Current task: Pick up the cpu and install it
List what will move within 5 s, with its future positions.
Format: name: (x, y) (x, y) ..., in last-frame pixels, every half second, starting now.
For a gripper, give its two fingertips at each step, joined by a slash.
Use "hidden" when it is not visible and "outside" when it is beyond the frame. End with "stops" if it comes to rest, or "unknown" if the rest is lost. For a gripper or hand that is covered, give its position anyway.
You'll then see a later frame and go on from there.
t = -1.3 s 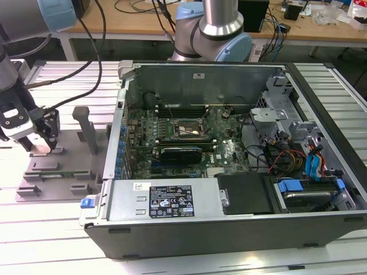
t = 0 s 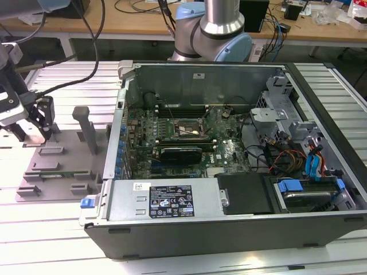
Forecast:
square silver CPU chip: (34, 139) (33, 136) (31, 133) (29, 130) (27, 127) (25, 123) (22, 118) (19, 114) (16, 110) (13, 105) (10, 101)
gripper: (49, 138)/(28, 140) (47, 135)/(26, 137) (46, 133)/(24, 135) (45, 131)/(23, 133) (43, 128)/(21, 130) (41, 124)/(18, 126) (38, 120)/(15, 122) (36, 116)/(12, 118) (34, 112)/(9, 114) (31, 108)/(6, 110) (28, 103)/(3, 105)

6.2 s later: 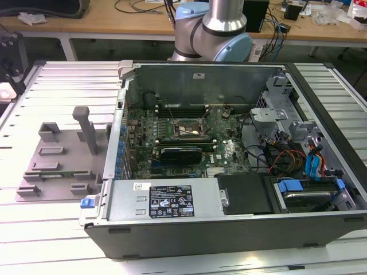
square silver CPU chip: (4, 92) (2, 87) (0, 82) (0, 77) (1, 73) (5, 72) (8, 71) (12, 71) (17, 71) (26, 73) (37, 78)
gripper: (24, 96)/outside (20, 90)/outside (18, 85)/outside (15, 81)/outside (11, 75)/outside (9, 70)/outside (11, 71)/outside (26, 73)/outside (42, 75)/(14, 77) (49, 77)/(21, 79) (59, 82)/(32, 84)

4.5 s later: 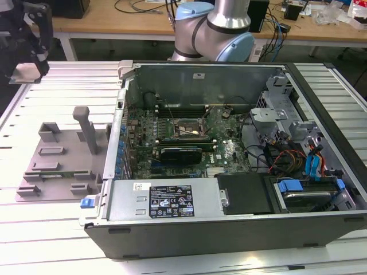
square silver CPU chip: (26, 73) (37, 78) (46, 81) (53, 84) (60, 87) (66, 89) (73, 92) (80, 93) (87, 95) (93, 97) (101, 98)
gripper: (49, 77)/(21, 79) (59, 82)/(32, 84) (66, 85)/(39, 87) (74, 88)/(48, 90) (80, 91)/(54, 92) (84, 93)/(59, 94) (89, 95)/(64, 96) (95, 97)/(70, 99) (101, 98)/(76, 100) (109, 99)/(84, 101) (114, 100)/(90, 102)

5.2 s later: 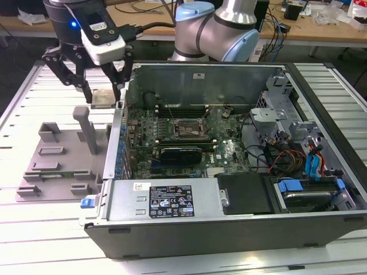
square silver CPU chip: (104, 99) (113, 99) (122, 99) (131, 100) (140, 101) (148, 102) (154, 103) (160, 105) (166, 106) (171, 106) (176, 106)
gripper: (117, 101)/(94, 102) (125, 102)/(101, 103) (138, 102)/(115, 103) (146, 102)/(123, 104) (154, 103)/(131, 105) (160, 104)/(137, 106) (165, 105)/(143, 107) (171, 106)/(149, 108) (178, 108)/(156, 110) (183, 110)/(162, 111) (188, 111)/(166, 112)

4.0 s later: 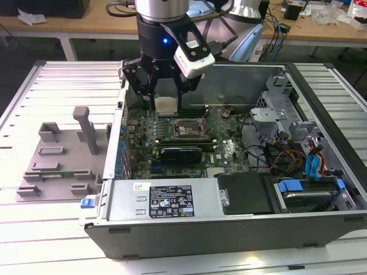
square silver CPU chip: (166, 106) (171, 106) (176, 106) (181, 106) (186, 107) stops
gripper: (178, 108)/(156, 110) (183, 110)/(162, 111) (188, 111)/(166, 112) (192, 110)/(171, 111) (197, 109)/(176, 111) (199, 107)/(179, 108) (198, 110)/(179, 111) stops

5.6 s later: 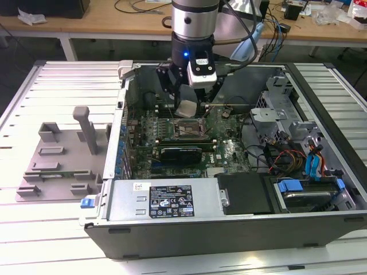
gripper: (197, 113)/(178, 108) (196, 114)/(178, 108) (196, 115)/(179, 108) (195, 115)/(179, 108) (194, 116)/(179, 108) (194, 116)/(179, 108) (193, 117)/(179, 107) (192, 117)/(180, 107) (192, 118)/(180, 107) stops

